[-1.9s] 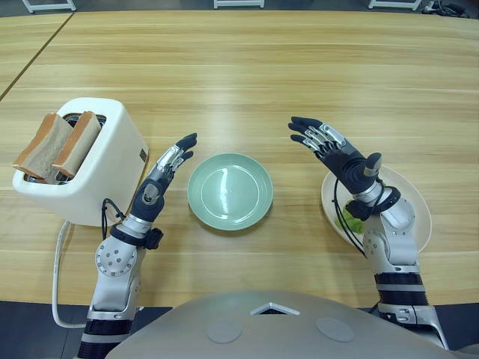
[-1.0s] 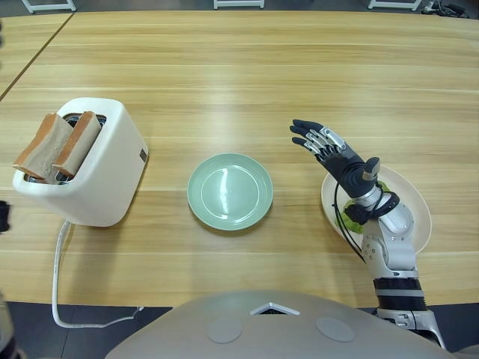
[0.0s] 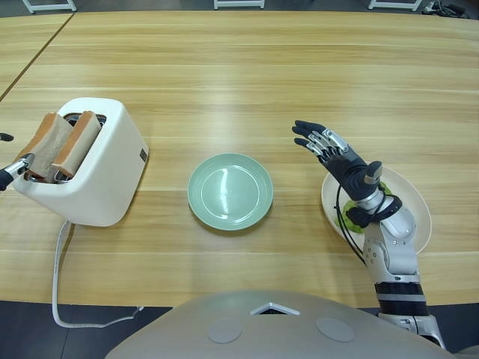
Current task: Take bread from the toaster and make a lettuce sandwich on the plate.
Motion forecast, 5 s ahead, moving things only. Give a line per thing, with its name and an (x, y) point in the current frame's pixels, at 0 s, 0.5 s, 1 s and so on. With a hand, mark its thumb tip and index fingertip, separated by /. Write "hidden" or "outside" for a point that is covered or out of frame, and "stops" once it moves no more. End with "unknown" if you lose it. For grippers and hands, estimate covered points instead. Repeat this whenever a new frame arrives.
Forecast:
white bread slice: (46, 148) (47, 147) (43, 128) (36, 97) (173, 129) (215, 158) (234, 186) (229, 189) stops
green lettuce leaf: (373, 209) (373, 209) (373, 209) (373, 209) (373, 209) (373, 209) (373, 209) (373, 209) (373, 209) (356, 188) (338, 166)
left robot hand: (34, 156)/(13, 138) (46, 159)/(25, 144) (37, 133)/(22, 123) (15, 87)/(7, 85) (170, 127)/(160, 111) (223, 167)/(215, 142) (251, 207)/(247, 175) (248, 218)/(234, 161) (210, 212)/(218, 156) (200, 207)/(211, 150) (190, 201)/(203, 144)
right robot hand: (379, 162)/(295, 122) (379, 163)/(295, 122) (378, 164)/(295, 122) (376, 165)/(294, 123) (365, 161)/(287, 121) (361, 159)/(284, 120) (359, 159)/(282, 120) (386, 179)/(358, 131) (382, 224)/(367, 183) (365, 197)/(349, 168) (348, 171)/(331, 153)

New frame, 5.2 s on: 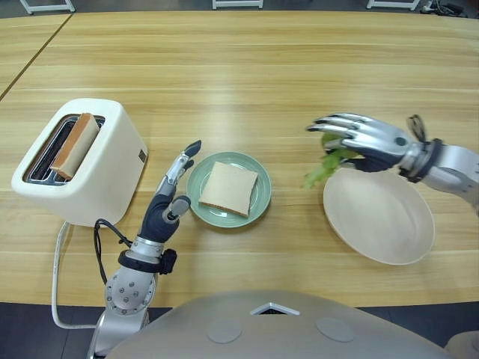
white bread slice: (78, 146) (78, 146) (78, 146) (78, 146) (78, 146) (78, 146) (78, 143) (71, 137) (74, 123) (152, 117) (224, 140)
green lettuce leaf: (331, 158) (247, 178) (227, 183) (225, 180) stops
left robot hand: (186, 199)/(201, 142) (174, 190)/(195, 135) (177, 191)/(198, 139) (174, 189)/(195, 132) (119, 168)/(100, 111) (86, 163)/(51, 129) (82, 161)/(61, 141) (65, 144)/(53, 132) (57, 108)/(44, 101) (140, 106)/(128, 88) (226, 137)/(225, 121)
right robot hand: (341, 161)/(324, 147) (255, 177)/(240, 159) (238, 187)/(219, 164) (240, 193)/(209, 154) (275, 205)/(238, 151) (294, 219)/(255, 160) (292, 221)/(256, 162) (291, 220)/(257, 162) (289, 214)/(257, 157) (297, 194)/(271, 138) (311, 168)/(292, 113)

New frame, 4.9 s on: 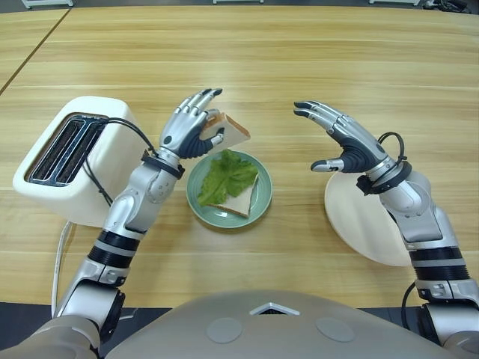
white bread slice: (229, 189) (229, 186) (229, 187) (229, 188) (229, 188) (231, 182) (235, 160) (230, 143) stops
white bread slice: (223, 134) (226, 165) (226, 172) (225, 172) (225, 172) (227, 168) (231, 148) (226, 131) stops
green lettuce leaf: (227, 179) (226, 178) (228, 177) (228, 177) (228, 177) (230, 173) (234, 153) (229, 137) stops
green plate: (229, 189) (228, 186) (229, 188) (229, 188) (229, 188) (231, 182) (236, 160) (231, 143) stops
left robot hand: (223, 129)/(221, 114) (238, 172)/(240, 151) (255, 212)/(249, 164) (243, 221)/(236, 177) (208, 250)/(211, 206) (199, 237)/(201, 226) (216, 208)/(217, 190) (226, 202)/(223, 163) (165, 196)/(202, 139) (142, 194)/(196, 133) (138, 192)/(194, 130)
right robot hand: (311, 168)/(293, 112) (308, 172)/(289, 116) (302, 178)/(282, 123) (296, 200)/(272, 147) (290, 261)/(259, 219) (271, 247)/(262, 234) (266, 217)/(256, 198) (283, 198)/(265, 160) (343, 167)/(289, 120) (367, 161)/(291, 114) (379, 163)/(291, 115)

